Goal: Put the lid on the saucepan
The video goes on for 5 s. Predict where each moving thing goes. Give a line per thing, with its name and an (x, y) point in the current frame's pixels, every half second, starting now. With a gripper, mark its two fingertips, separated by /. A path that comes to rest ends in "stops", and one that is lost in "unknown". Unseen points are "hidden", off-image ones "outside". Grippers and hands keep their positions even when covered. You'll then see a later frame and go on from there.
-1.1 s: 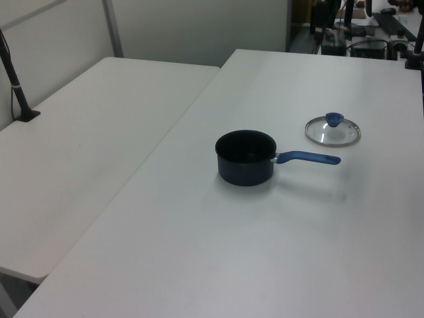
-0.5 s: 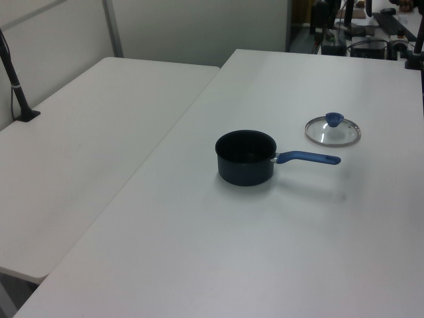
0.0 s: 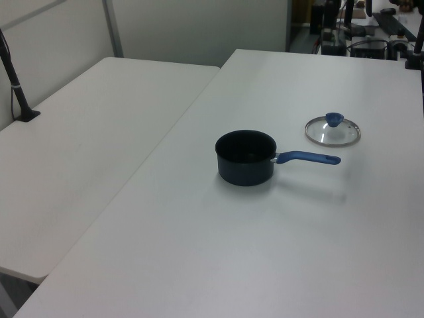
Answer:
glass lid with blue knob: (333, 131) (333, 131) (333, 131) (333, 131) (331, 129) (319, 119) (284, 98) (260, 126) (253, 135) (249, 142) (246, 144)
gripper: (332, 27)/(326, 41) (346, 49)/(346, 64) (347, 95)/(345, 107) (338, 110)/(334, 121) (337, 118)/(332, 128) (326, 110)/(320, 118) (290, 81)/(277, 86) (268, 117)/(252, 123) (262, 122)/(244, 127) (256, 133)/(237, 138) (258, 132)/(232, 138)

